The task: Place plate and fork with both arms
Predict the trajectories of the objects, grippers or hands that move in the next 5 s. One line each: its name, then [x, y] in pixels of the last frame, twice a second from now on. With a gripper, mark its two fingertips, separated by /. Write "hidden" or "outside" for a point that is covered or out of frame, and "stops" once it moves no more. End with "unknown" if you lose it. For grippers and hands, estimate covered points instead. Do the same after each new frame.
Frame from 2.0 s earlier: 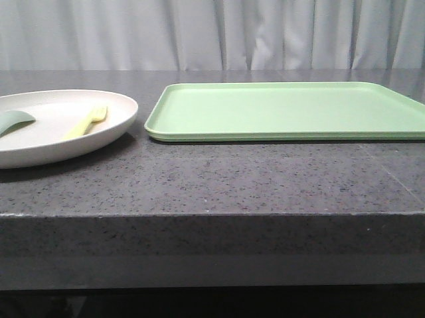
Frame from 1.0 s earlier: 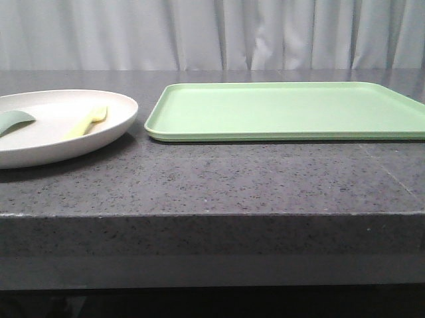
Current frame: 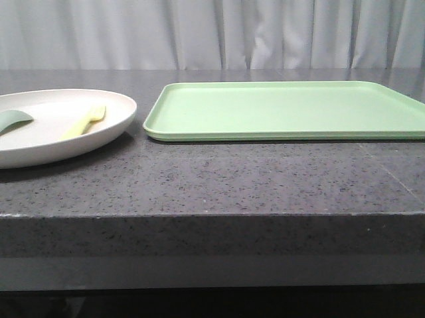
cream round plate: [50, 127] [50, 127] [50, 127] [50, 127] [50, 127] [50, 127] [50, 127] [49, 124] [44, 110] [94, 101] [184, 95]
yellow plastic fork: [86, 123] [86, 123] [86, 123] [86, 123] [86, 123] [86, 123] [85, 123] [83, 121] [76, 114] [126, 106] [215, 99]
grey-green spoon: [11, 123] [11, 123] [11, 123] [11, 123] [11, 123] [11, 123] [12, 123] [11, 118] [6, 97] [57, 89] [147, 88]
robot's left gripper: outside outside outside outside outside outside outside outside outside outside [154, 64]/[156, 63]

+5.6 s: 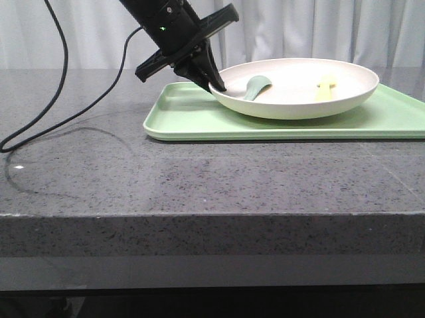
cream round plate: [294, 89] [292, 98] stops
yellow plastic fork: [325, 90] [322, 98] stops
robot's left gripper: [216, 88]/[218, 87] [213, 89]/[216, 87] [203, 52]/[223, 39] outside outside outside outside stops
robot's right gripper: outside outside outside outside outside outside outside outside [309, 44]/[358, 55] [297, 96]/[343, 103] [303, 98]/[335, 104]

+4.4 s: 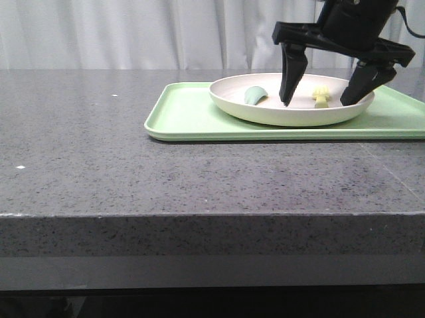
yellow plastic fork: [321, 99] [321, 99] [313, 96] [371, 51] [389, 63] [391, 91] [393, 113] stops
robot's right gripper: [297, 92]/[344, 100] [296, 97]/[338, 104] [316, 103]/[323, 104] [369, 41]/[377, 43] [402, 97]/[410, 97] [394, 101]/[417, 102] outside outside outside outside outside

